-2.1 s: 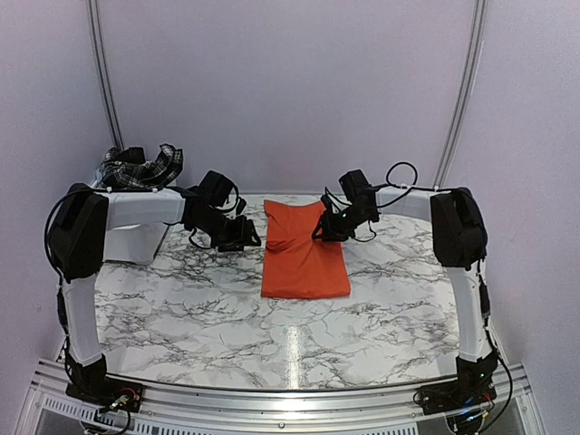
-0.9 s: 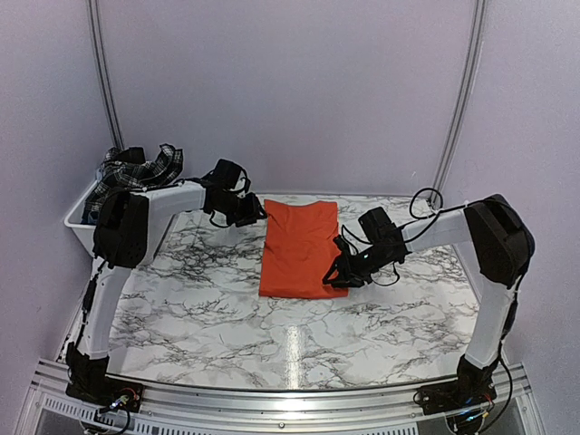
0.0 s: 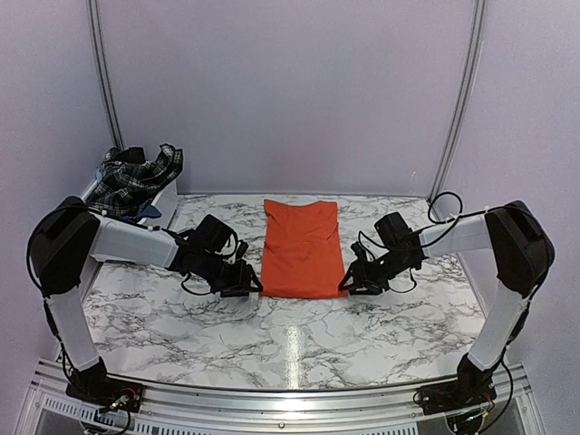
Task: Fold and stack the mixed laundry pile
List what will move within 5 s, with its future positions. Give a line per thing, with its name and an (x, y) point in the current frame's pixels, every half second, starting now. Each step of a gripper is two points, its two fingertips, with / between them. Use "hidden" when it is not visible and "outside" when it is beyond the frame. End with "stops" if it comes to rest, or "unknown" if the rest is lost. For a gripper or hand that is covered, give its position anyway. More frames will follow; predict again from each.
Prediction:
orange t-shirt: (302, 252) (302, 254) (304, 274) (304, 277) (304, 278) (302, 293) (302, 290) (302, 285) stops
robot's left gripper: (248, 293)/(261, 289) (261, 293)/(261, 293) (257, 320)/(257, 320) (263, 271)/(263, 271) (266, 281)/(266, 281) (252, 290)/(252, 290) (255, 258)/(255, 258) (257, 253)/(257, 253) (236, 249)/(256, 243) (238, 266)/(253, 263) (250, 252)/(263, 248)
robot's right gripper: (340, 288)/(350, 293) (342, 294)/(342, 294) (347, 318)/(347, 318) (349, 281)/(349, 281) (341, 284)/(341, 284) (350, 298)/(350, 298) (351, 266)/(351, 266) (343, 258)/(343, 258) (350, 235)/(363, 241) (339, 256)/(351, 259) (331, 255)/(342, 255)

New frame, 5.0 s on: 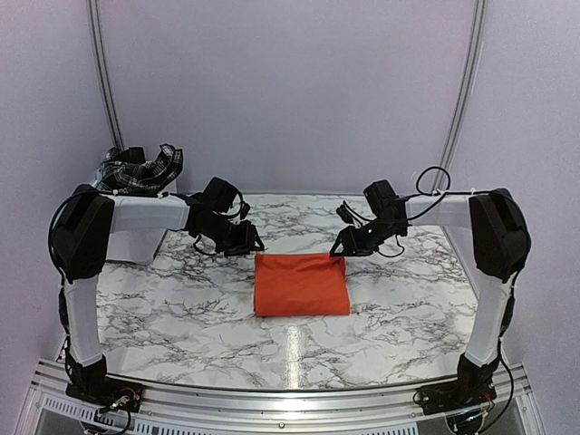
orange t-shirt: (301, 285) (301, 285) (302, 283) (304, 279) (306, 274) (308, 271) (309, 268) (310, 267) (312, 271) (312, 281) (312, 282)
robot's left gripper: (249, 252)/(263, 249) (256, 255)/(263, 253) (260, 249)/(260, 249) (265, 242)/(265, 242) (261, 236)/(274, 232) (271, 233)/(283, 230) (274, 243)/(287, 237) (278, 241)/(292, 233) (283, 289)/(295, 282) (270, 285)/(285, 283) (288, 282)/(303, 284)
robot's right gripper: (331, 254)/(342, 254) (332, 257)/(335, 257) (338, 250)/(338, 250) (342, 258)/(342, 258) (342, 242)/(354, 244) (329, 231)/(336, 234) (324, 247)/(331, 254) (314, 226)/(322, 236) (312, 279)/(318, 288) (323, 256)/(328, 263) (329, 255)/(334, 260)

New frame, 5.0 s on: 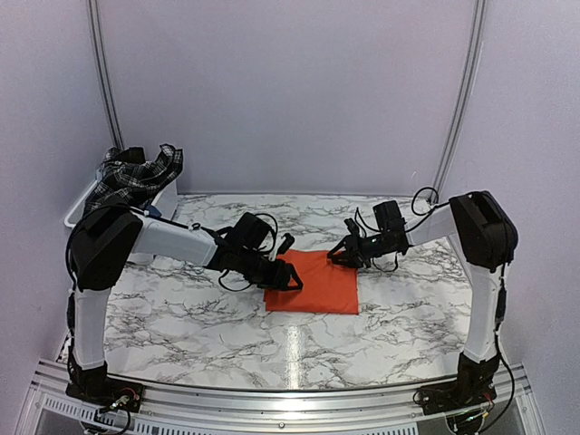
orange t-shirt: (312, 282) (312, 282) (312, 282) (312, 282) (314, 281) (327, 286) (350, 290) (398, 275) (416, 245) (367, 258) (325, 270)
robot's left gripper: (287, 285)/(301, 287) (293, 281)/(311, 294) (346, 298)/(352, 317) (346, 296)/(351, 311) (353, 302)/(353, 303) (368, 297)/(368, 298) (359, 281)/(375, 305) (283, 260)/(314, 275) (236, 262)/(267, 275) (218, 258)/(250, 267) (212, 255)/(244, 262)
robot's right gripper: (330, 255)/(334, 260) (335, 220)/(342, 232) (367, 258)/(375, 270) (376, 266)/(385, 278) (373, 280)/(386, 305) (356, 280)/(365, 301) (364, 281)/(364, 281) (410, 265)/(410, 265) (434, 220)/(434, 220) (339, 272)/(339, 272) (272, 247)/(292, 250)

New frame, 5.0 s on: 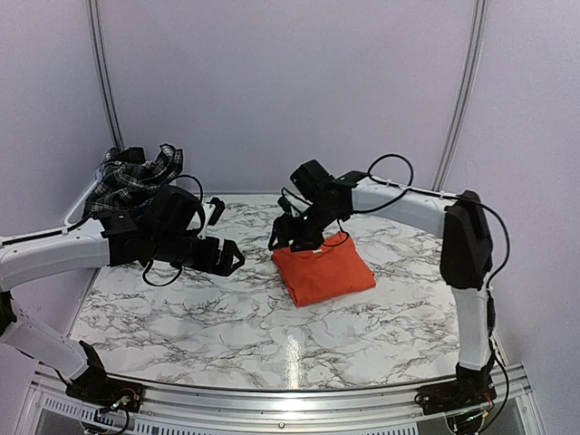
orange t-shirt: (324, 270) (324, 270) (304, 307) (304, 307) (304, 307) (296, 304) (290, 301) (312, 282) (360, 248) (390, 230) (394, 227)
robot's left gripper: (212, 255)/(244, 262) (237, 259)/(268, 261) (237, 266)/(268, 267) (252, 277)/(270, 278) (252, 281)/(263, 283) (244, 278)/(244, 278) (215, 249)/(246, 248) (194, 237)/(226, 234) (181, 240)/(213, 237) (176, 238)/(208, 236) (173, 232)/(205, 231)
robot's right gripper: (272, 247)/(292, 250) (313, 264)/(325, 267) (297, 309)/(309, 310) (326, 253)/(337, 253) (326, 270)/(338, 269) (325, 265)/(339, 264) (274, 294)/(296, 290) (276, 300)/(302, 297) (351, 246)/(372, 248) (376, 234)/(395, 235) (386, 219)/(408, 221)

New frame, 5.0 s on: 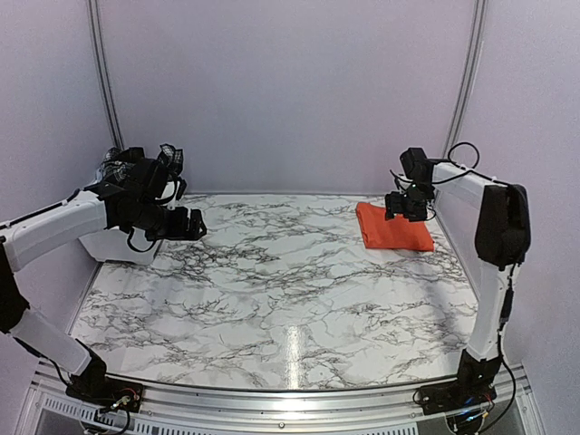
orange t-shirt: (394, 227) (394, 227) (395, 221) (396, 215) stops
black and white plaid garment: (133, 181) (133, 181) (133, 181) (133, 181) (133, 181) (133, 181) (138, 163) (200, 100) (264, 133) (288, 298) (289, 299)
robot's left gripper: (173, 232)/(205, 231) (170, 231)/(202, 229) (156, 225)/(187, 218) (131, 206)/(161, 194) (96, 157)/(122, 141) (116, 185)/(132, 177) (119, 146)/(120, 146) (149, 53)/(149, 52) (173, 101)/(186, 77) (161, 241)/(188, 230) (179, 281)/(201, 277)
robot's right gripper: (386, 219)/(408, 221) (383, 265)/(405, 268) (380, 241)/(400, 244) (384, 234)/(404, 235) (389, 190)/(414, 191) (371, 197)/(405, 196) (381, 202)/(415, 202) (370, 199)/(401, 200) (369, 202)/(400, 203) (350, 248)/(375, 245) (262, 284)/(287, 273)

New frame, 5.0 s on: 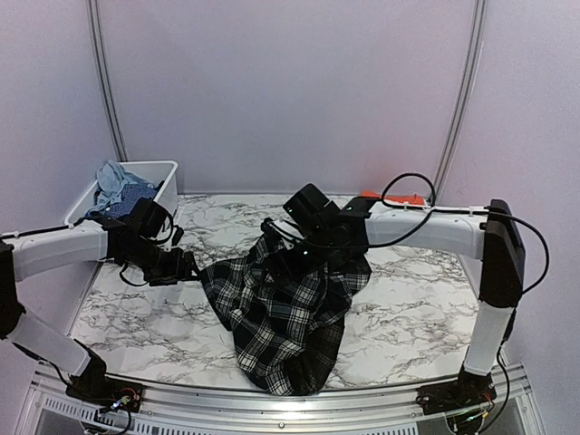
black and white plaid garment: (288, 298) (299, 310) (299, 300) (296, 289) (279, 296) (289, 303) (298, 310) (309, 316) (319, 316) (323, 316) (325, 300)
robot's left gripper: (177, 281)/(201, 277) (197, 273)/(213, 278) (217, 295)/(221, 298) (221, 228)/(221, 228) (221, 231)/(221, 231) (222, 227)/(223, 230) (181, 246)/(209, 263) (200, 290)/(225, 299) (219, 313)/(235, 324) (237, 308)/(244, 316) (238, 170)/(238, 170)
robot's right gripper: (264, 282)/(288, 272) (304, 319)/(327, 307) (312, 303)/(335, 291) (297, 247)/(317, 223) (240, 244)/(257, 206) (236, 238)/(238, 232) (329, 267)/(329, 267) (367, 304)/(367, 304) (377, 304)/(377, 304) (380, 304)/(380, 304) (404, 198)/(404, 198)

